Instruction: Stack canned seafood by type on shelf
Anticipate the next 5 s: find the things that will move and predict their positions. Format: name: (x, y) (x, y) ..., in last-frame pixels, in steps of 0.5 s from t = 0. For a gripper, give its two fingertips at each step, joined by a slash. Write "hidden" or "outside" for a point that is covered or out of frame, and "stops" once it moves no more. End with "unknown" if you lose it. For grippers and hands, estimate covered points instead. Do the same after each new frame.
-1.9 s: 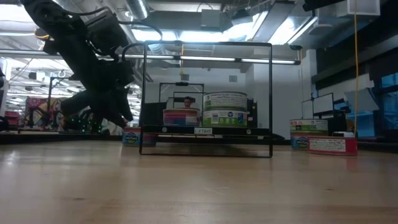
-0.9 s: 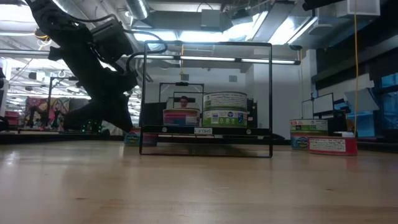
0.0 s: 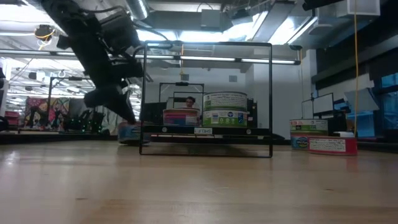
blue and pink seafood can: (135, 133) (133, 125) (127, 118) (121, 112) (147, 94) (169, 82) (175, 96) (179, 99) (182, 98) stops
robot's left gripper: (135, 121)/(135, 121) (132, 111)/(132, 111) (129, 98)/(129, 98) (121, 89)/(121, 89) (134, 69)/(134, 69) (168, 67)/(168, 67) (173, 85)/(173, 85) (177, 89)/(177, 89) (179, 87)/(179, 87) (181, 84)/(179, 85) (182, 80)/(179, 82)

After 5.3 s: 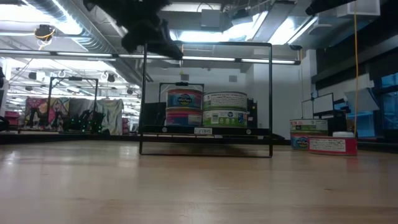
pink can with white label: (333, 146) (333, 146) (333, 146) (333, 146) (332, 146) (329, 146) (326, 146) (320, 145) (317, 145) (315, 145) (310, 144)
robot's left gripper: (183, 58)/(182, 60) (177, 35)/(177, 34) stops
robot's right gripper: outside/(310, 1) (326, 18)/(319, 23) (322, 72)/(314, 75) (323, 112)/(317, 112) (328, 135)/(322, 132) (325, 138)/(322, 135) (325, 138)/(323, 136) (324, 136)/(322, 135) (319, 131)/(319, 131) (318, 131)/(318, 131) (311, 128)/(311, 128)

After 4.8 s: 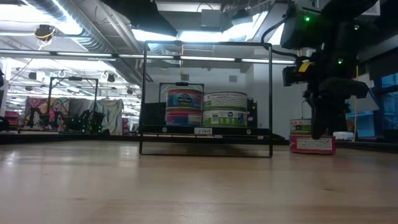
pink can with white label: (312, 144) (307, 144) (293, 132) (295, 133) (295, 133) (294, 132) (293, 132) (293, 132) (297, 133) (304, 134) (320, 134)
robot's left gripper: (177, 35)/(177, 34) (177, 35)/(177, 34) (177, 35)/(177, 34) (177, 35)/(177, 34) (177, 35)/(177, 34) (177, 35)/(177, 34) (177, 34)/(177, 33) (191, 25)/(192, 22) (206, 1)/outside outside outside
robot's right gripper: (316, 130)/(316, 130) (310, 128)/(310, 128) (294, 108)/(294, 108) (297, 108)/(297, 108) (296, 108)/(296, 108) (295, 107)/(295, 107) (294, 107)/(294, 107) (294, 107)/(294, 107) (298, 108)/(298, 108) (306, 108)/(306, 108) (324, 103)/(324, 103)

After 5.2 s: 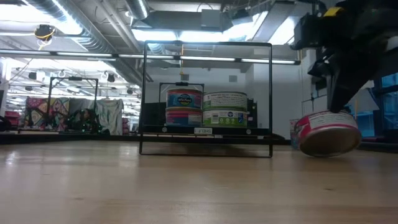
pink can with white label: (328, 134) (342, 126) (353, 125) (350, 121) (346, 116) (339, 108) (335, 104) (333, 99) (336, 92) hidden hidden
robot's left gripper: outside outside (353, 6)/outside (336, 45)/(377, 40) (333, 52)/(365, 58) (331, 49)/(360, 61) (323, 62)/(348, 77) (324, 66)/(342, 78) (329, 66)/(341, 74) outside outside
robot's right gripper: (334, 101)/(334, 101) (353, 84)/(353, 84) (368, 78)/(368, 78) (364, 72)/(364, 72) (360, 66)/(360, 66) (351, 53)/(351, 53) (345, 41)/(345, 41) (344, 39)/(344, 39) (347, 37)/(342, 41) outside/(371, 48) (394, 30)/(361, 52)

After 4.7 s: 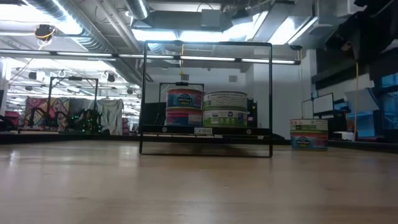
pink can with white label: hidden hidden hidden (183, 87) hidden hidden hidden hidden hidden (185, 96) hidden
robot's left gripper: outside outside (191, 38)/(190, 44) (187, 78)/(186, 83) (190, 92)/(188, 98) (191, 94)/(188, 100) (191, 94)/(187, 100) (193, 94)/(188, 100) (194, 90)/(189, 97) (193, 88)/(188, 94) (186, 93)/(179, 99)
robot's right gripper: outside/(368, 48) (381, 32)/(353, 52) (364, 36)/(341, 53) (350, 38)/(332, 53) (337, 41)/(323, 52) (337, 41)/(323, 52) (337, 41)/(323, 52) (338, 41)/(323, 52) (338, 41)/(323, 52) (336, 41)/(322, 52) (334, 41)/(320, 52)

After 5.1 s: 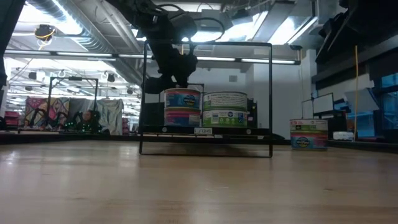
robot's left gripper: (186, 94)/(179, 99) (186, 93)/(180, 99) (186, 93)/(180, 99) (187, 93)/(181, 99) (191, 89)/(183, 98) (194, 90)/(184, 99) (195, 90)/(184, 99) (186, 83)/(176, 92) (177, 54)/(171, 65) (171, 46)/(171, 55) (176, 38)/(179, 44)
robot's right gripper: (334, 41)/(320, 52) (334, 41)/(320, 52) (334, 41)/(320, 52) (334, 41)/(320, 52) (334, 41)/(320, 52) (334, 41)/(320, 52) (334, 41)/(320, 52) (346, 39)/(329, 53) (350, 25)/(335, 38) (320, 28)/(316, 32) (321, 65)/(317, 65)

